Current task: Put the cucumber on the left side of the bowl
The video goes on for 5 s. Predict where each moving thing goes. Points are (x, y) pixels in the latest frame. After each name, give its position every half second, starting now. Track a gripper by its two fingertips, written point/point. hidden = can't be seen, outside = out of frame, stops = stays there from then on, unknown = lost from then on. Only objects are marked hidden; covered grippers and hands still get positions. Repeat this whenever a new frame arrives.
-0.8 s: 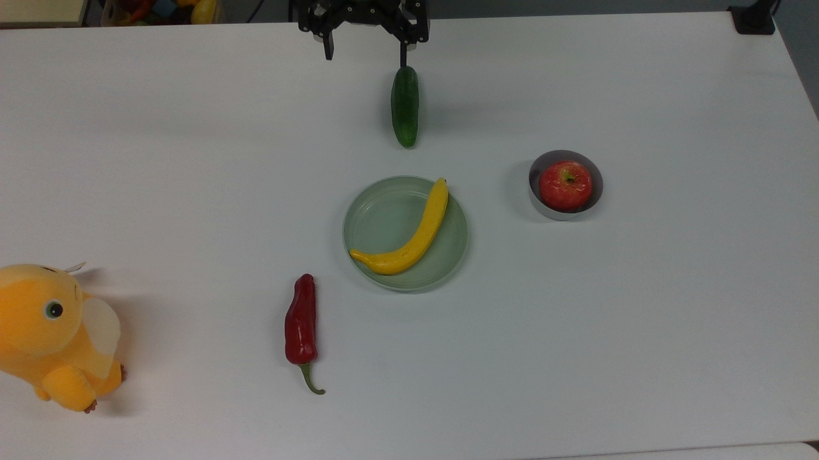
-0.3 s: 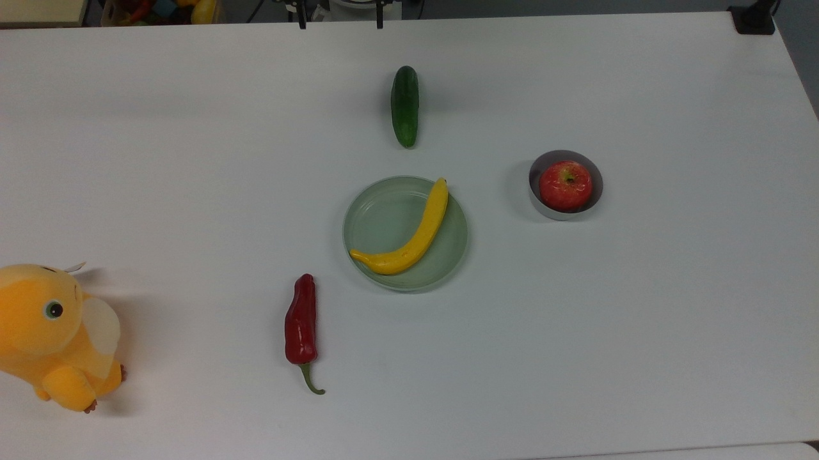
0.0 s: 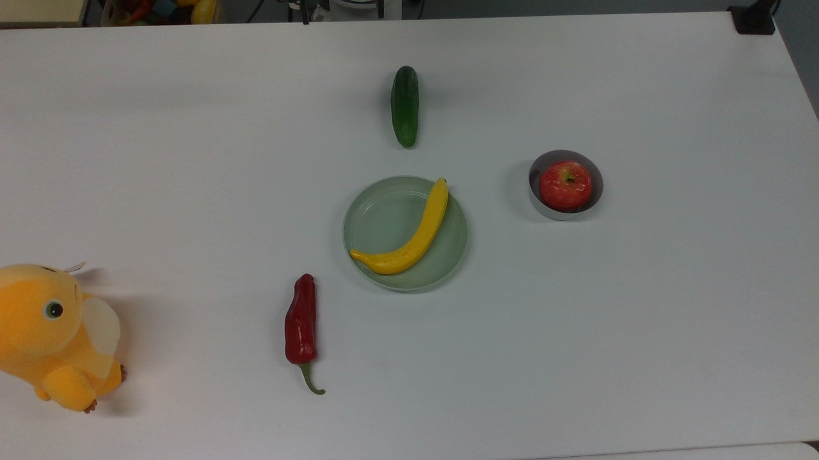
green cucumber: (404, 106) (404, 106) (404, 106) (404, 106) (404, 106) (404, 106) (404, 107) (418, 119) (491, 144) (607, 132) (634, 154)
gripper: (309, 21)/(376, 15) (306, 14)/(374, 12) (336, 25)/(398, 23) (369, 64)/(425, 62) (379, 81)/(430, 80) (380, 101)/(428, 101) (392, 109)/(417, 109) (402, 123)/(431, 125) (477, 153)/(509, 155) (594, 140)/(627, 138) (620, 164)/(650, 161)

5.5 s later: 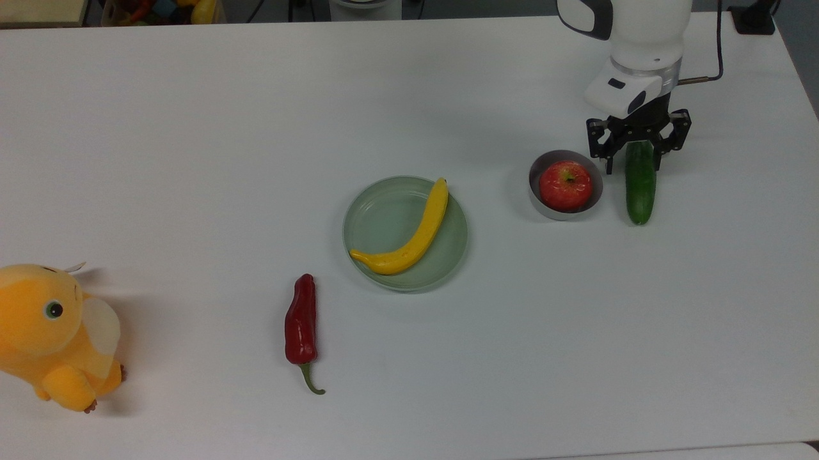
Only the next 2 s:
gripper: (613, 169)/(655, 165) (619, 158)/(681, 150) (503, 62)/(569, 52) (363, 35)/(431, 39) (338, 41)/(405, 48)

